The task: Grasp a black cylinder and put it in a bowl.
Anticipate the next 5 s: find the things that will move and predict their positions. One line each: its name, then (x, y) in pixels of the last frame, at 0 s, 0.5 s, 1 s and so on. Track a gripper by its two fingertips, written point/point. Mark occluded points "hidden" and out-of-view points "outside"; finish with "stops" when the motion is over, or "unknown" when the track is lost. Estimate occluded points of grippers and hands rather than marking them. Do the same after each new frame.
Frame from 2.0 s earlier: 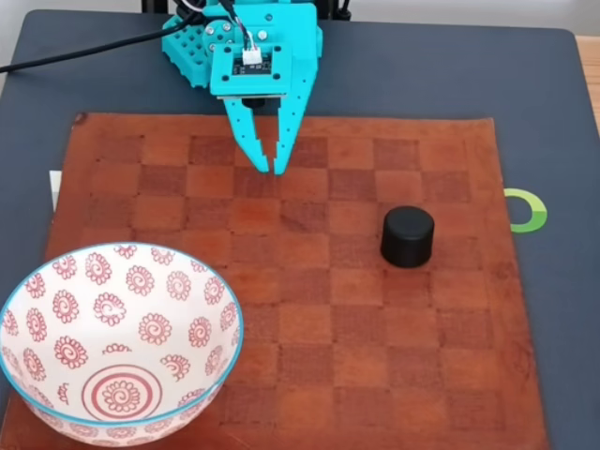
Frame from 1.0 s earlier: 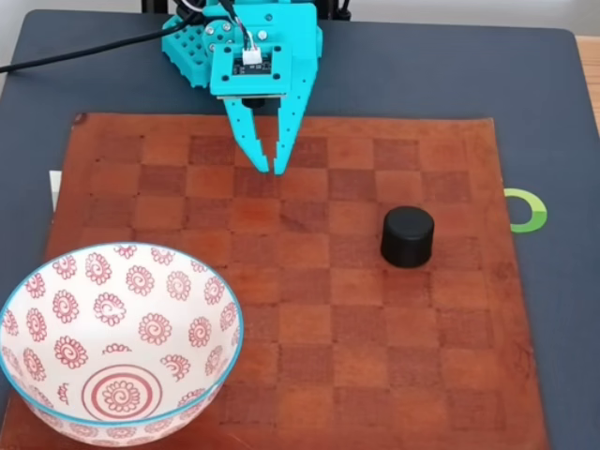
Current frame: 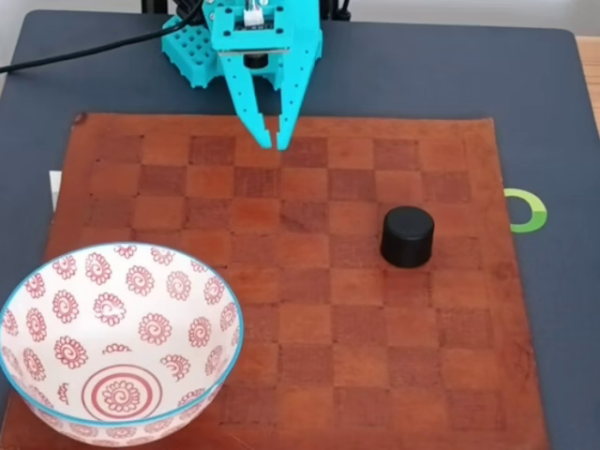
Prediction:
turquoise gripper: (267, 146)/(282, 148) (268, 117)/(283, 119) (296, 129)/(320, 129) (346, 178)/(408, 164) (370, 221)/(447, 202) (375, 238)/(452, 220) (380, 240)/(455, 221) (371, 246)/(443, 226) (370, 254)/(439, 232) (380, 258)/(440, 232) (390, 256)/(439, 232)

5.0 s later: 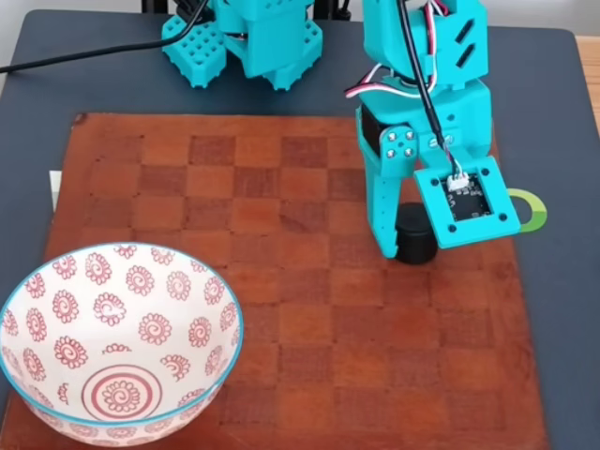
black cylinder: (413, 233) (404, 217) (404, 217) (404, 217) (404, 217) (404, 217) (413, 212) (423, 207) (380, 210) (257, 226) (173, 260)
turquoise gripper: (390, 256)/(439, 232) (388, 249)/(432, 228) (369, 249)/(434, 227) (362, 247)/(437, 226) (368, 243)/(435, 224) (376, 239)/(431, 222) (384, 232)/(441, 215) (393, 225)/(450, 209) (347, 227)/(407, 214) (221, 243)/(286, 237) (147, 252)/(208, 250)

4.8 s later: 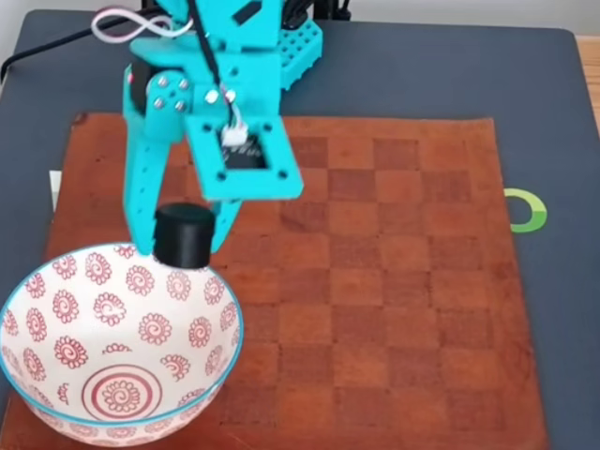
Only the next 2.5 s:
black cylinder: (184, 235) (158, 297) (131, 358) (121, 382) stops
turquoise gripper: (145, 253)/(214, 250) (150, 251)/(200, 250) (155, 248)/(186, 249) (184, 202)/(204, 205) (239, 156)/(255, 159) (280, 155)/(295, 157)

